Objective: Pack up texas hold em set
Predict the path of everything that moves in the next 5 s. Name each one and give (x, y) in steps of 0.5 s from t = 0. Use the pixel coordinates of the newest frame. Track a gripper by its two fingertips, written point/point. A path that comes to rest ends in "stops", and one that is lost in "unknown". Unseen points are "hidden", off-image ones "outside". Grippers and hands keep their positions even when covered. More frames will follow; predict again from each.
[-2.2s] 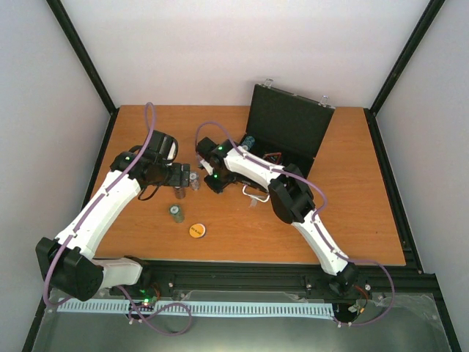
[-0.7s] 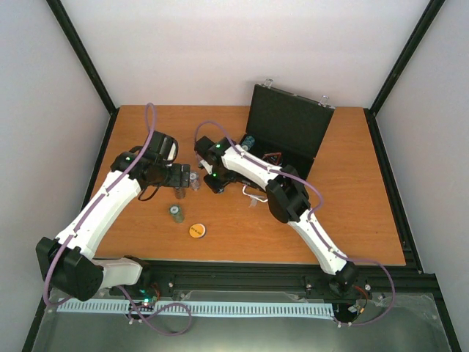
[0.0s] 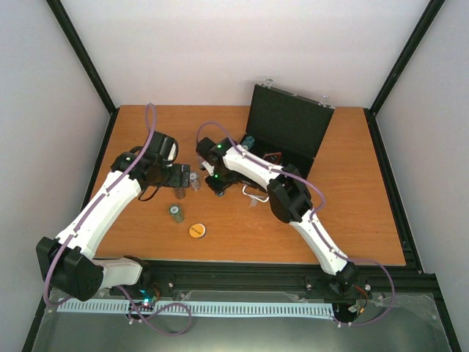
blue-green poker chip: (220, 192) (223, 205) (222, 204) hidden hidden hidden hidden hidden hidden hidden hidden
robot's right gripper: (218, 193)/(224, 189) (223, 204)/(227, 201) (210, 202)/(230, 188) (212, 216)/(231, 200) (216, 213)/(230, 201) (223, 207)/(229, 202) (220, 209)/(233, 199) (215, 207)/(230, 195) (219, 203)/(227, 197) (220, 202)/(227, 196) (218, 204)/(233, 191)

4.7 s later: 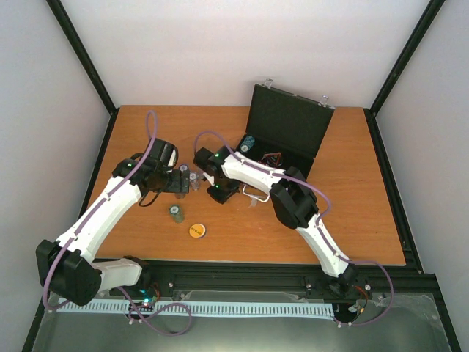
blue-green poker chip: hidden (223, 197) (224, 197) hidden hidden (225, 197) (225, 197) (225, 197) (225, 197) (224, 194) (225, 185)
robot's right gripper: (222, 202)/(229, 196) (214, 200)/(233, 185) (217, 199)/(231, 190) (215, 206)/(227, 197) (219, 204)/(227, 197) (221, 201)/(228, 195) (218, 202)/(234, 189) (219, 202)/(231, 193) (221, 200)/(229, 195) (220, 196)/(227, 190) (221, 186)/(228, 181)

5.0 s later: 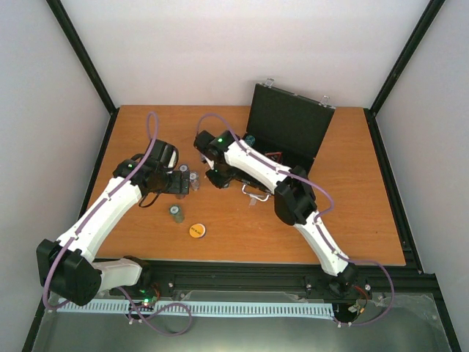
blue-green poker chip: (225, 184) hidden hidden hidden hidden hidden hidden hidden hidden hidden (242, 150)
robot's right gripper: (221, 186)/(228, 181) (228, 169)/(236, 164) (232, 150)/(240, 146) (236, 150)/(245, 147) (241, 150)/(249, 147) (240, 152)/(250, 149) (240, 152)/(249, 149) (239, 151)/(249, 148) (239, 150)/(251, 147) (234, 147)/(254, 141) (229, 142)/(253, 135)

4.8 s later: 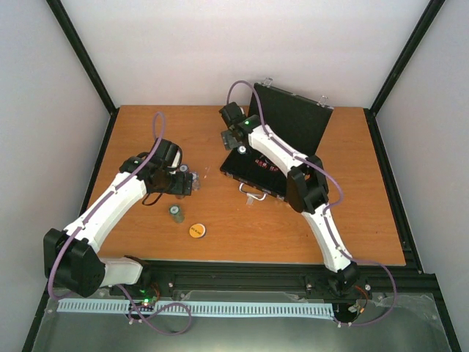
robot's left gripper: (163, 185)/(190, 187) (161, 174)/(190, 176) (148, 172)/(179, 171) (139, 179)/(170, 178) (139, 181)/(170, 179) (140, 182)/(171, 180) stops
robot's right gripper: (231, 141)/(253, 135) (222, 165)/(246, 153) (196, 226)/(216, 207) (186, 239)/(206, 221) (188, 237)/(208, 219) (192, 238)/(208, 224) (192, 238)/(209, 225) (194, 238)/(209, 226) (197, 235)/(207, 227) (201, 229)/(212, 222) (220, 202)/(232, 197)

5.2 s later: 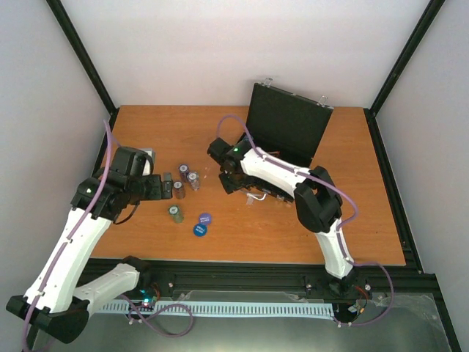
robot's left gripper: (141, 184)/(172, 183) (144, 183)/(175, 182) (146, 182)/(177, 181) (148, 182)/(178, 181) (148, 182)/(178, 181) (148, 180)/(179, 179) (146, 175)/(177, 174) (142, 177)/(173, 176) stops
robot's right gripper: (231, 189)/(243, 184) (251, 178)/(263, 175) (256, 177)/(267, 174) (258, 178)/(269, 175) (255, 178)/(270, 174) (249, 171)/(269, 166) (203, 208)/(226, 193) (195, 230)/(216, 214) (193, 234)/(211, 216) (191, 237)/(208, 219) (193, 241)/(210, 221)

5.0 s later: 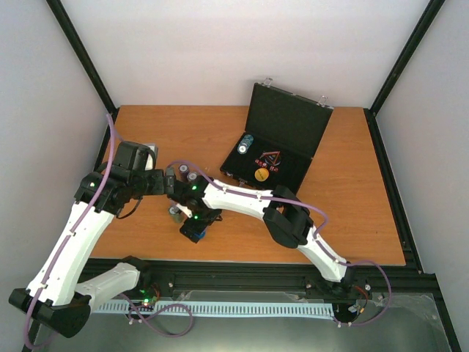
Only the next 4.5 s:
blue small blind button: (199, 232) (199, 232) (199, 232) (199, 232) (199, 232) (199, 232) (201, 230) (210, 225) (217, 219) (217, 219)
robot's right gripper: (193, 240)/(210, 221) (193, 239)/(209, 219) (193, 239)/(207, 222) (194, 236)/(203, 227) (188, 244)/(206, 224) (194, 239)/(205, 226) (197, 236)/(205, 228) (209, 226)/(217, 219) (223, 205)/(233, 199) (235, 189)/(245, 184)

